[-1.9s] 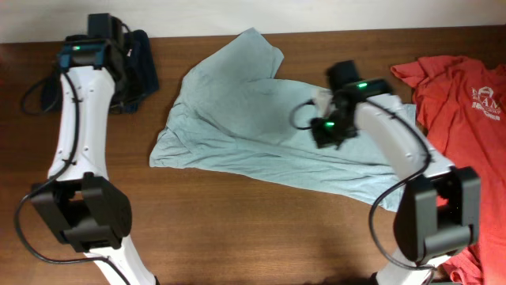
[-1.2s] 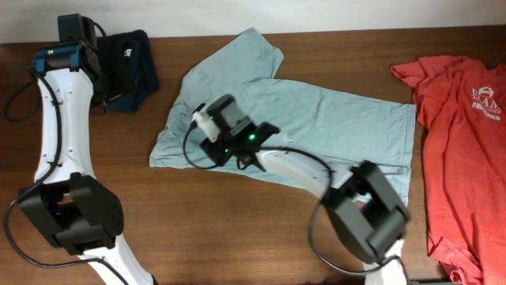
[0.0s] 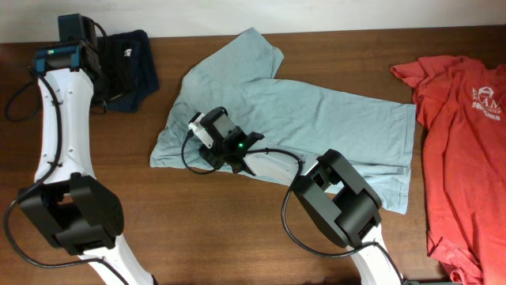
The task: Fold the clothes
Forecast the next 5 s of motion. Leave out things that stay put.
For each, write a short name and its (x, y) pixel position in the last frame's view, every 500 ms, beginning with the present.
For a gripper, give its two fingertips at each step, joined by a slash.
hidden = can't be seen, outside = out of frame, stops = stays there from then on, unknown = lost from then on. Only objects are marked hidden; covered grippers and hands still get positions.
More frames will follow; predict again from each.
robot's right gripper: (203, 150)/(211, 140) (210, 134)/(211, 133) (224, 119)/(224, 119) (231, 98)/(233, 95) (239, 104)/(246, 98) (207, 115)/(213, 104) (192, 132)/(198, 105) (192, 126)/(195, 111) (192, 107)/(192, 107) (207, 90)/(217, 73) (235, 90)/(261, 70)

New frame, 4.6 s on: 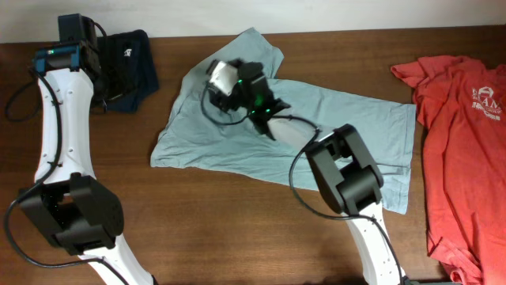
robot's right gripper: (210, 89)/(229, 62) (245, 87)/(274, 66) (321, 136)/(322, 136) (326, 175)/(326, 175) (325, 174)/(325, 174) (339, 164)/(339, 164) (348, 141)/(353, 141) (372, 155)/(372, 155) (367, 170)/(367, 170) (379, 167)/(380, 167) (393, 153)/(399, 155)

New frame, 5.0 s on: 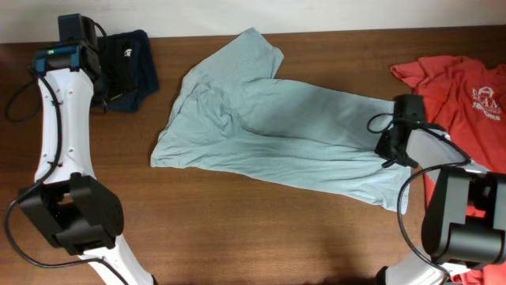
light blue t-shirt: (281, 129) (281, 129) (281, 129) (281, 129) (281, 129) (281, 129) (281, 129) (281, 129) (278, 133) (267, 145) (264, 148)
robot's left gripper: (88, 109)/(126, 91) (88, 109)/(126, 91) (88, 109)/(126, 91) (75, 112)/(114, 94) (77, 98)/(115, 80) (163, 114)/(164, 114) (177, 132)/(177, 132) (174, 141)/(174, 141) (170, 164)/(170, 164) (160, 202)/(160, 202) (159, 165)/(162, 164)
robot's right gripper: (393, 153)/(399, 155) (408, 135)/(423, 140) (426, 132)/(464, 149) stops

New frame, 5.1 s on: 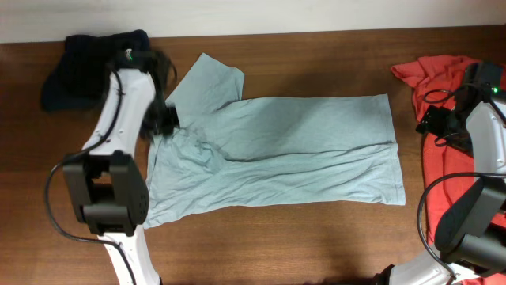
robot's left gripper: (154, 139)/(165, 136) (162, 62)/(186, 61) (183, 67)/(203, 68) (186, 69)/(205, 71) (188, 74)/(197, 76) (185, 77)/(194, 79) (183, 76)/(194, 79) (181, 75)/(195, 79) (178, 72)/(196, 77) (185, 72)/(203, 76) (193, 73)/(203, 75)
robot's right gripper: (426, 132)/(464, 150) (426, 132)/(464, 150) (427, 129)/(465, 147) (427, 129)/(465, 147) (425, 127)/(462, 145) (399, 109)/(435, 116) (365, 100)/(396, 91) (361, 102)/(391, 92) (366, 102)/(396, 98) (365, 101)/(387, 99) (370, 101)/(381, 100)

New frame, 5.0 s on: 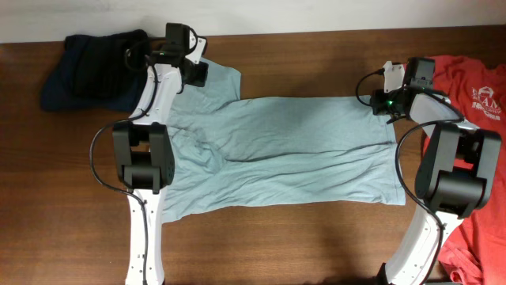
light blue t-shirt: (264, 148) (264, 148) (265, 149) (268, 150) (268, 154) (268, 165) (268, 173) (266, 177) (265, 179) stops
robot's left gripper: (193, 73)/(203, 75) (198, 73)/(198, 73) (189, 75)/(189, 75) (184, 79)/(184, 79) (186, 74)/(186, 74) (175, 109)/(175, 109) (177, 142)/(177, 142) (167, 163)/(167, 163) (172, 194)/(172, 194) (153, 197)/(153, 197) (153, 201)/(155, 201)
robot's right gripper: (370, 101)/(381, 100) (375, 99)/(376, 99) (376, 103)/(376, 103) (385, 101)/(385, 101) (386, 109)/(387, 109) (384, 126)/(384, 126) (396, 149)/(397, 149) (397, 161)/(397, 161) (395, 180)/(396, 180) (402, 190)/(402, 190) (402, 188)/(402, 188)

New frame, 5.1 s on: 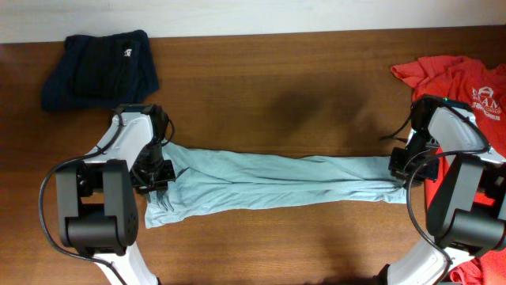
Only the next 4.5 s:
robot's left gripper: (151, 202)/(158, 200) (144, 180)/(159, 177) (177, 155)/(177, 155) (183, 171)/(183, 171) (184, 167)/(184, 167) stops
robot's right gripper: (400, 187)/(404, 189) (391, 171)/(423, 181) (367, 156)/(373, 158) (319, 162)/(320, 162) (288, 168)/(288, 168) (290, 188)/(290, 188) (296, 203)/(296, 203) (321, 180)/(321, 180) (349, 191)/(349, 191) (368, 193)/(369, 193)

